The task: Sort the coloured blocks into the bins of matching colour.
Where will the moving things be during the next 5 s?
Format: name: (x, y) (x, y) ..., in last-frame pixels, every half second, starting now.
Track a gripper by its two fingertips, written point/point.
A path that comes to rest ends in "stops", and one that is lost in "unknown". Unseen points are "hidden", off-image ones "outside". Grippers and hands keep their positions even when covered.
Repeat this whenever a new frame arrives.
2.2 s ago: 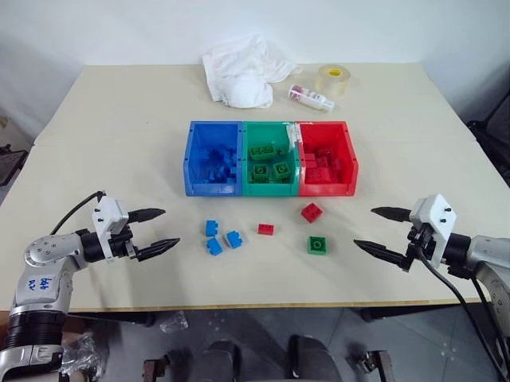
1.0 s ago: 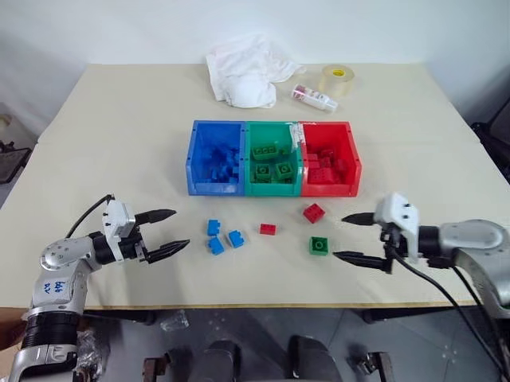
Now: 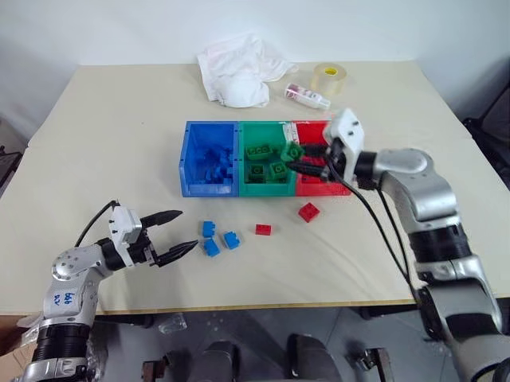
green square block: (292, 152) (267, 158) (271, 159) stops
red square block: (308, 212) (305, 212) (309, 212) (310, 212) (313, 197) (318, 178) (326, 149) (324, 151) (322, 154) stops
left gripper: (182, 212)/(198, 241) (185, 209)/(202, 237) (178, 209)/(193, 237) (176, 203)/(191, 232) (177, 205)/(192, 234) (178, 208)/(193, 237) (180, 206)/(195, 236) (182, 205)/(196, 235) (184, 204)/(198, 234) (182, 208)/(196, 238) (175, 217)/(191, 248)
right gripper: (298, 146)/(285, 164) (287, 132)/(269, 160) (349, 192)/(334, 223) (355, 208)/(340, 238) (344, 192)/(328, 217) (332, 172)/(316, 191) (334, 144)/(317, 160) (345, 171)/(330, 194) (356, 197)/(343, 228) (335, 215)/(325, 247) (265, 220)/(261, 240)

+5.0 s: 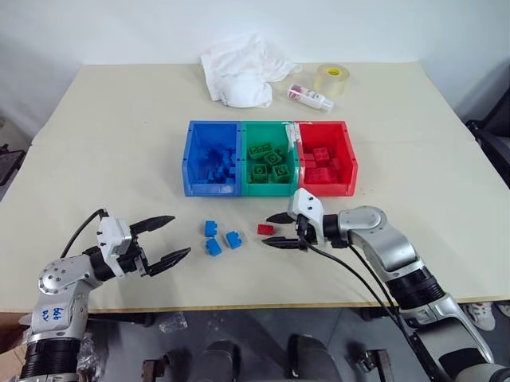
small red block: (265, 229) (290, 193) (323, 149) (320, 164) (322, 164) (326, 165) stops
blue block: (233, 240) (232, 240) (230, 240) (230, 240) (232, 240) (235, 239) (237, 239) (238, 237) (234, 205) (219, 162) (208, 165)
left gripper: (175, 217)/(191, 248) (178, 214)/(194, 244) (181, 207)/(197, 237) (175, 212)/(190, 242) (169, 218)/(183, 249) (184, 216)/(194, 251) (225, 214)/(230, 251) (245, 225)/(248, 252) (239, 197)/(244, 214) (222, 147)/(235, 168) (211, 155)/(227, 185)
right gripper: (265, 220)/(261, 240) (292, 185)/(285, 199) (328, 138)/(315, 152) (342, 159)/(326, 184) (354, 192)/(343, 223) (354, 209)/(346, 244) (342, 207)/(333, 241) (341, 210)/(329, 244) (344, 208)/(330, 241) stops

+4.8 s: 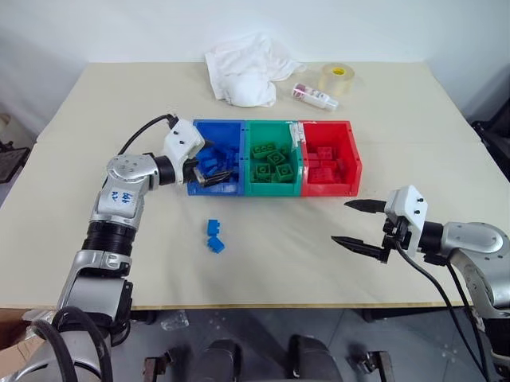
blue block: (214, 228) (213, 228) (214, 227) (215, 227) (218, 228) (214, 148) (205, 166) stops
blue block: (215, 244) (216, 244) (219, 242) (223, 240) (228, 236) (226, 237) (223, 238) (226, 237) (224, 238) (225, 237) (219, 207)
left gripper: (214, 143)/(233, 171) (210, 170)/(224, 200) (208, 195)/(220, 225) (210, 214)/(220, 244) (221, 220)/(224, 235) (214, 138)/(226, 155) (194, 154)/(210, 187) (145, 233)/(155, 268) (215, 220)/(222, 255) (233, 229)/(237, 245) (212, 216)/(220, 237)

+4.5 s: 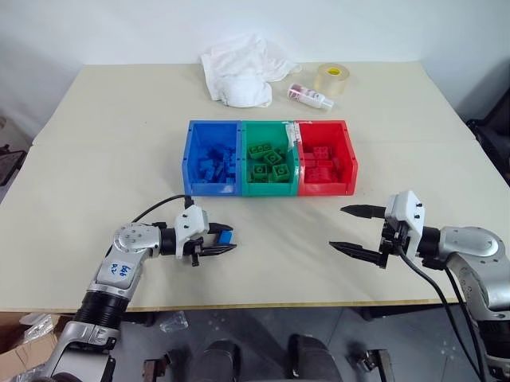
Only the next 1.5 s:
blue block: (225, 237) (219, 207) (214, 176) (212, 151)
left gripper: (233, 229)/(237, 245) (212, 216)/(220, 237) (191, 203)/(202, 230) (160, 210)/(174, 240)
right gripper: (339, 209)/(328, 243) (343, 208)/(332, 241) (347, 206)/(336, 239) (356, 204)/(347, 237)

